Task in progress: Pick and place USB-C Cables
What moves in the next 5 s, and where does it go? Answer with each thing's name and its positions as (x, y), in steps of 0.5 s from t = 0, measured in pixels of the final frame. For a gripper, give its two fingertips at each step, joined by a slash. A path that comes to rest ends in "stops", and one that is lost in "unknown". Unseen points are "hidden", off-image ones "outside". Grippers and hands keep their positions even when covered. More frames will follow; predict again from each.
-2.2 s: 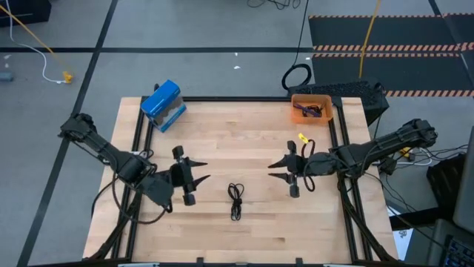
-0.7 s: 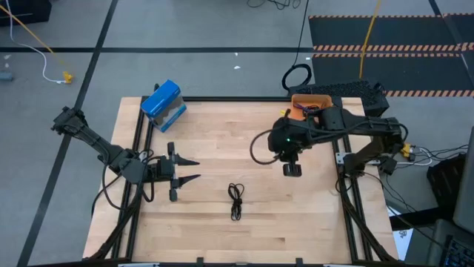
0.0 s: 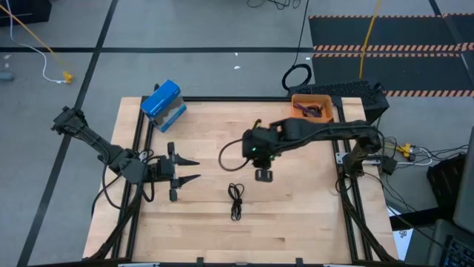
robot's left gripper: (200, 164)/(201, 175) (200, 164)/(201, 175) (200, 164)/(201, 175) (200, 163)/(201, 174) (200, 163)/(201, 174) (200, 163)/(201, 174) (201, 162)/(202, 173) (214, 167)/(215, 176) (215, 194)/(217, 205) (221, 195)/(227, 208) (225, 197)/(229, 206)
robot's right gripper: (254, 164)/(254, 159) (242, 177)/(242, 172) (239, 191)/(238, 187) (240, 200)/(238, 192) (241, 208)/(238, 201) (240, 205)/(237, 198) (238, 200)/(238, 200) (240, 195)/(240, 195) stops

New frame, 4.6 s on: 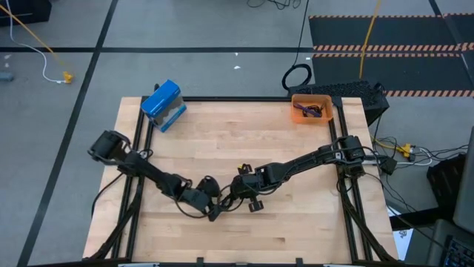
coiled black USB-C cable: (235, 194) (234, 194) (234, 193) (233, 181) (234, 169) (236, 167) (238, 169) (240, 171) (241, 168) (242, 163) (244, 158)
robot's left gripper: (222, 196)/(227, 208) (226, 197)/(229, 205) (227, 200)/(228, 202) (225, 186)/(225, 188) (226, 169)/(226, 172) (229, 170)/(229, 173) (230, 173)/(231, 175) (232, 170)/(232, 172) (234, 171)/(234, 173) (234, 171)/(234, 174) (229, 159)/(232, 175)
robot's right gripper: (240, 193)/(240, 192) (240, 193)/(240, 192) (240, 194)/(240, 193) (242, 191)/(242, 182) (252, 186)/(252, 176) (251, 179)/(251, 169) (248, 177)/(247, 167) (249, 180)/(248, 166) (249, 172)/(248, 162) (248, 165)/(248, 164) (248, 158)/(248, 158)

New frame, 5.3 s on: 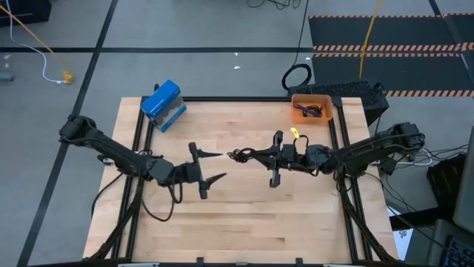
coiled black USB-C cable: (244, 155) (263, 132) (278, 116) (293, 105) (306, 99) (313, 100) (313, 101) (309, 104) stops
robot's left gripper: (223, 155)/(227, 173) (213, 146)/(217, 159) (214, 145)/(217, 155) (214, 146)/(217, 155) (216, 151)/(218, 160) stops
robot's right gripper: (251, 152)/(251, 152) (268, 131)/(268, 130) (281, 111)/(281, 111) (289, 103)/(289, 103) (298, 99)/(298, 99) (308, 92)/(308, 92) (308, 93)/(308, 93) (305, 98)/(305, 98) (303, 101)/(303, 100) (306, 101)/(310, 97) (292, 104)/(298, 99)

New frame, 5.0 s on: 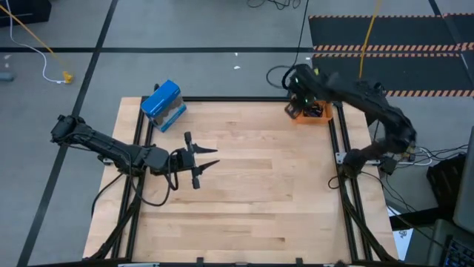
robot's left gripper: (218, 151)/(220, 160) (216, 146)/(219, 155) (218, 152)/(219, 161) (217, 156)/(219, 165) (215, 159)/(216, 167) (213, 164)/(213, 172) (202, 165)/(202, 166) (194, 166)/(194, 166) (189, 166)/(189, 166) (186, 164)/(186, 164) (186, 164)/(186, 164)
robot's right gripper: (294, 103)/(300, 98) (280, 128)/(282, 125) (280, 152)/(280, 152) (284, 166)/(284, 166) (285, 169)/(285, 169) (288, 169)/(288, 169) (289, 167)/(289, 166) (291, 164)/(291, 164) (292, 164)/(292, 164) (297, 164)/(297, 164) (297, 161)/(297, 160)

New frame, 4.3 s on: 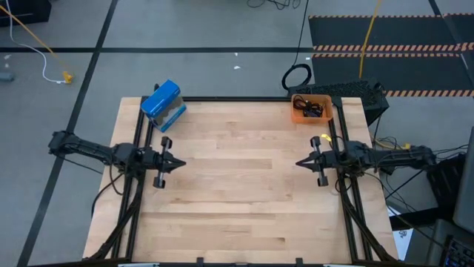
robot's left gripper: (186, 164)/(186, 164) (186, 164)/(186, 164) (187, 161)/(186, 161) (182, 159)/(182, 159) (185, 154)/(185, 154) stops

